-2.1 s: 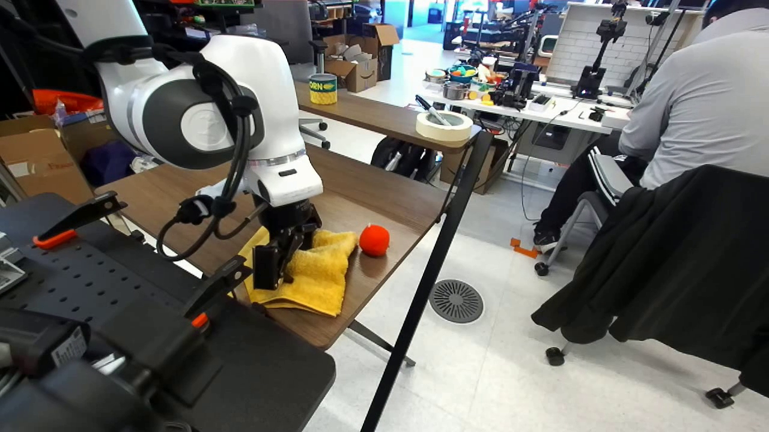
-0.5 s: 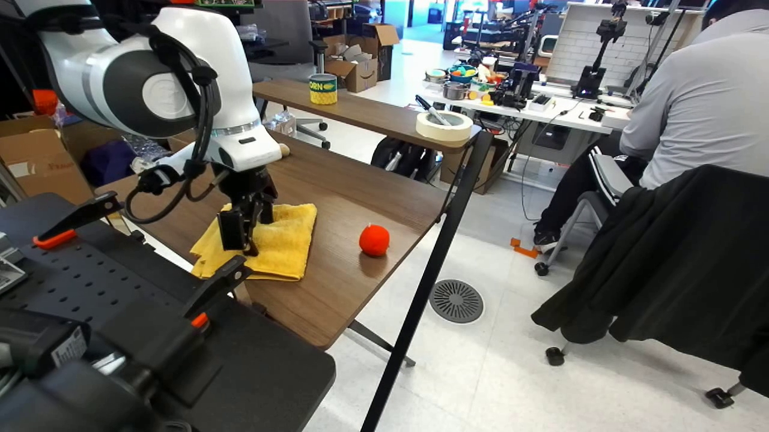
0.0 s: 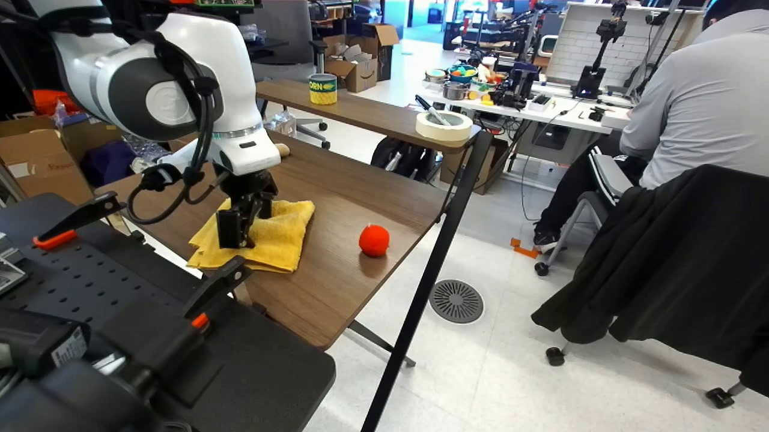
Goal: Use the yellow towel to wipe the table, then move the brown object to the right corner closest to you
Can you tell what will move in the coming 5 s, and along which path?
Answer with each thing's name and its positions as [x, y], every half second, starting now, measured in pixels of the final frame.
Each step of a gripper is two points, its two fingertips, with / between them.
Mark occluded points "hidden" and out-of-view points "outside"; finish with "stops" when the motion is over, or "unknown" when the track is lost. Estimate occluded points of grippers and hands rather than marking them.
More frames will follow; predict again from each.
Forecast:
yellow towel: [254, 236] [208, 205] [189, 185] [277, 194] [237, 182] [189, 179] [260, 196] [268, 204] [209, 202] [200, 200] [207, 194]
gripper: [250, 255]/[268, 226] [189, 225]/[201, 199] [192, 207]/[201, 181] [279, 216]/[295, 189] [236, 203]/[247, 177] [192, 199]/[200, 173] [267, 220]/[282, 194] [268, 227]/[281, 201] [209, 224]/[212, 200] [207, 222]/[211, 199] [214, 190]/[215, 163]

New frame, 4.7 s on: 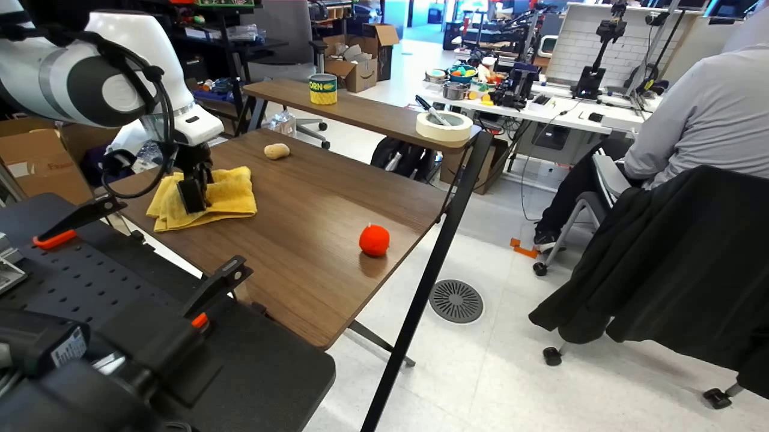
yellow towel: [203, 198] [210, 190] stops
light brown potato: [276, 151] [276, 151] [276, 151] [276, 151] [276, 151] [278, 150] [283, 148] [288, 146] [306, 173] [336, 212] [332, 241]
gripper: [210, 218]/[213, 194] [215, 157]/[216, 129] [257, 125]/[255, 96] [272, 134]/[270, 112] [274, 144]/[269, 124] [275, 154]/[269, 133] [278, 165]/[275, 149] [281, 152]/[280, 147] [305, 175]/[305, 170] [332, 227]/[335, 221] [336, 240]/[341, 234]

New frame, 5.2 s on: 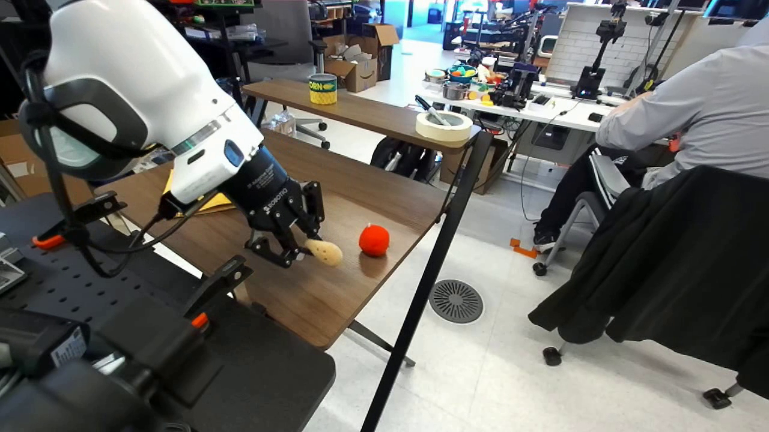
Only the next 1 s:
gripper: [320, 258]/[325, 251] [302, 270]/[319, 249] [270, 251]/[304, 209]

